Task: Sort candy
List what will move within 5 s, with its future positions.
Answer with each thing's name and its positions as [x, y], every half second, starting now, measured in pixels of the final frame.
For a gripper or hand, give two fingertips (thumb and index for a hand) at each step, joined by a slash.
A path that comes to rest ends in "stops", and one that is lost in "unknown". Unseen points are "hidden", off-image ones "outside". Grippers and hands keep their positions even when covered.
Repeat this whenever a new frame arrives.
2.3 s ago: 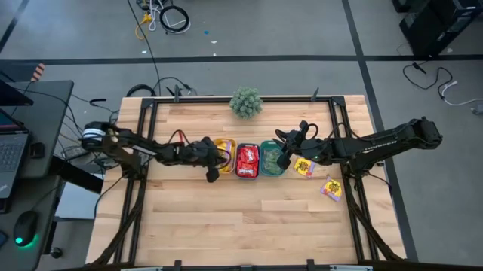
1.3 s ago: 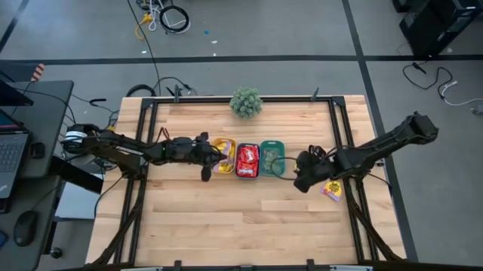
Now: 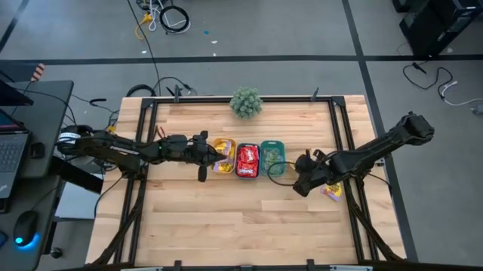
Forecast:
yellow Sour Patch candy packet: hidden hidden [278, 167] [278, 167] [278, 167] [254, 162] [229, 157] [224, 155] stops
robot's left gripper: [227, 157]/[227, 157] [230, 154]/[229, 161] [249, 156]/[247, 167] [269, 159]/[267, 169] [269, 165]/[269, 166] [253, 154]/[253, 154] [221, 149]/[221, 149] [218, 164]/[218, 166] [221, 161]/[222, 169] [223, 156]/[225, 164] [228, 161]/[229, 165]
robot's right gripper: [299, 172]/[299, 172] [290, 168]/[290, 168] [280, 167]/[280, 167] [279, 167]/[279, 167] [279, 167]/[279, 167] [279, 164]/[280, 161] [278, 164]/[281, 157] [278, 164]/[281, 157] [279, 164]/[282, 157] [282, 168]/[284, 161] [300, 182]/[304, 174]

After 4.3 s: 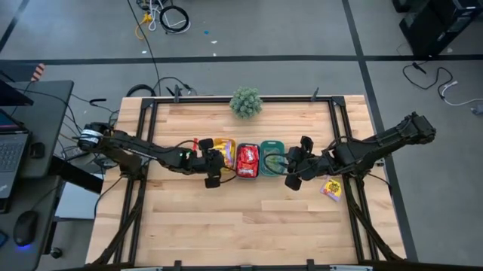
yellow Sour Patch candy packet: [331, 189] hidden hidden hidden hidden [272, 188] [271, 189] [270, 189] [262, 181] [235, 155] [228, 154]
robot's left gripper: [222, 157]/[223, 165] [225, 157]/[226, 165] [230, 166]/[230, 166] [227, 163]/[227, 163] [227, 163]/[227, 164] [238, 168]/[237, 173] [255, 176]/[252, 184] [261, 180]/[258, 187] [255, 179]/[255, 179] [227, 148]/[227, 148] [220, 146]/[220, 146]
robot's right gripper: [280, 163]/[283, 156] [290, 175]/[293, 168] [315, 198]/[319, 189] [327, 195]/[329, 189] [313, 192]/[313, 192] [273, 190]/[273, 190] [265, 190]/[265, 190] [264, 190]/[264, 190] [264, 187]/[264, 186] [266, 177]/[267, 168] [266, 174]/[267, 165]

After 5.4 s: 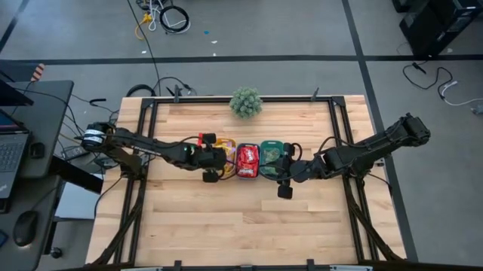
robot's left gripper: [220, 153]/[220, 155] [222, 152]/[222, 158] [231, 156]/[231, 157] [230, 152]/[230, 152] [230, 154]/[230, 154] [228, 152]/[228, 152] [224, 155]/[224, 155] [217, 153]/[217, 153] [207, 152]/[207, 152] [198, 152]/[198, 152] [193, 152]/[193, 152]
robot's right gripper: [266, 174]/[267, 166] [266, 176]/[267, 165] [267, 174]/[268, 168] [264, 169]/[264, 169] [263, 167]/[263, 166] [263, 166]/[263, 166] [260, 164]/[260, 164] [272, 151]/[272, 151] [289, 144]/[289, 144] [294, 144]/[294, 144] [299, 144]/[299, 144]

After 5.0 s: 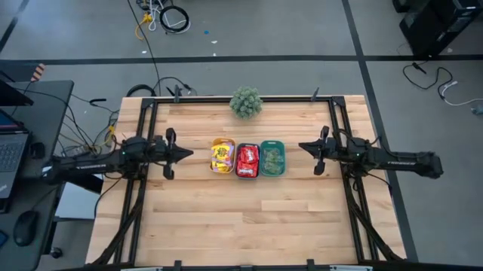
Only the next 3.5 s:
human hand: outside outside outside outside outside [1, 254]/[14, 242] [10, 234]/[23, 225] [15, 221]/[30, 215]

